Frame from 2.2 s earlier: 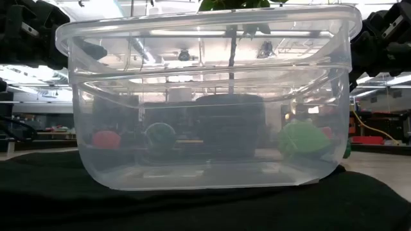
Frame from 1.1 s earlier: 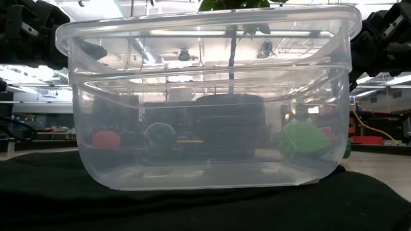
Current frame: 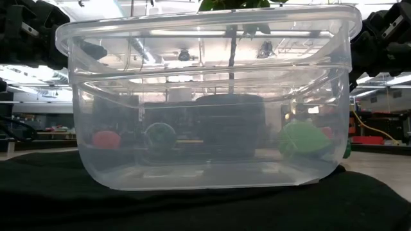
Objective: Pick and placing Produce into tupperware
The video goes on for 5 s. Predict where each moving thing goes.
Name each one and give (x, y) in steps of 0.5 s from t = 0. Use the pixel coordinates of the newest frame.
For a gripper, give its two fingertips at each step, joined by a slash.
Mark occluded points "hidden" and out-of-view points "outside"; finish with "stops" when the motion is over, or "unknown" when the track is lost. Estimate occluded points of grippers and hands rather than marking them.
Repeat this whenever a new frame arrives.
robot's left gripper: (106, 54)/(103, 52) (106, 54)/(103, 52) (106, 54)/(103, 52) (106, 54)/(103, 52) (106, 54)/(103, 52) (106, 54)/(103, 52) (106, 54)/(103, 52) (106, 54)/(103, 52) (106, 53)/(103, 50) (107, 50)/(105, 47) (104, 10)/(102, 6)
robot's right gripper: (323, 56)/(321, 59) (323, 56)/(321, 59) (323, 56)/(321, 59) (323, 56)/(321, 59) (323, 56)/(321, 59) (323, 56)/(321, 59) (323, 56)/(321, 59) (322, 55)/(320, 58) (322, 55)/(320, 58) (322, 55)/(320, 58) (316, 35)/(315, 38)

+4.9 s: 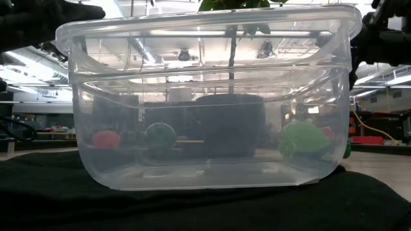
robot's left gripper: (105, 14)/(103, 10) outside outside (94, 0)/outside (98, 8)/(100, 1) (97, 29)/(105, 23) (100, 56)/(111, 51) (99, 57)/(109, 53) stops
robot's right gripper: (317, 40)/(316, 43) (316, 31)/(315, 34) outside outside outside outside outside (373, 65)/(369, 74) (344, 96)/(340, 108) (325, 113)/(322, 116) (315, 123)/(310, 124)

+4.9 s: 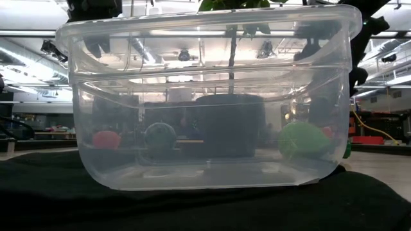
red toy apple: (320, 137) (320, 137) (320, 137) (321, 137) (321, 128) (335, 96) (388, 64) hidden hidden hidden (232, 10)
robot's right gripper: (315, 120)/(310, 121) (317, 136)/(310, 135) (317, 144)/(311, 140) (316, 143)/(311, 140) (320, 124)/(316, 123) (328, 87)/(321, 97) outside/(384, 63) outside outside outside outside/(223, 2)

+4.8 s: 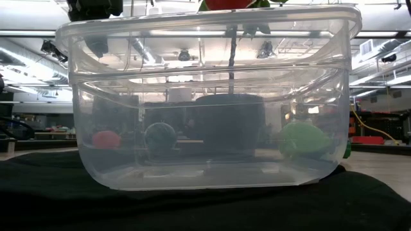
red toy apple: (229, 0) (235, 24) (233, 46) (231, 68) (235, 83) (239, 98) (244, 117) (251, 129) (256, 131) (261, 131) (264, 130)
robot's right gripper: outside (223, 9)/(229, 39) (220, 27)/(230, 58) (213, 50)/(225, 78) (217, 56)/(229, 82) (218, 85)/(232, 106) (223, 91)/(237, 109) (229, 92)/(242, 112) (232, 60)/(241, 85) (275, 1)/(284, 26) outside/(393, 8)

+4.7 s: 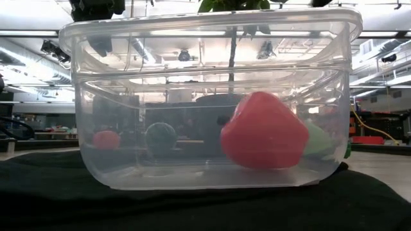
orange toy carrot: (325, 148) (325, 148) (325, 148) (325, 148) (325, 148) (325, 148) (325, 148) (325, 148) (325, 148) (332, 136) (350, 107)
robot's right gripper: outside/(318, 7) outside (376, 67)/(398, 92) (356, 72)/(370, 91) (362, 78)/(361, 93) (344, 95)/(333, 105) (330, 120)/(317, 127) (327, 144)/(315, 147) (320, 150)/(309, 153) (320, 151)/(311, 153) (337, 134)/(327, 139)

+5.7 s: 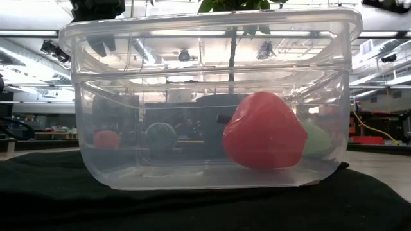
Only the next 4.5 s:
orange toy carrot: hidden hidden hidden hidden (218, 12) (243, 23) (264, 32) (257, 57) (211, 144) (191, 144)
robot's right gripper: outside outside outside outside/(236, 7) (223, 1)/(229, 34) (249, 13)/(249, 45) (268, 16)/(268, 54) (277, 14)/(275, 56) (272, 14)/(270, 60) outside

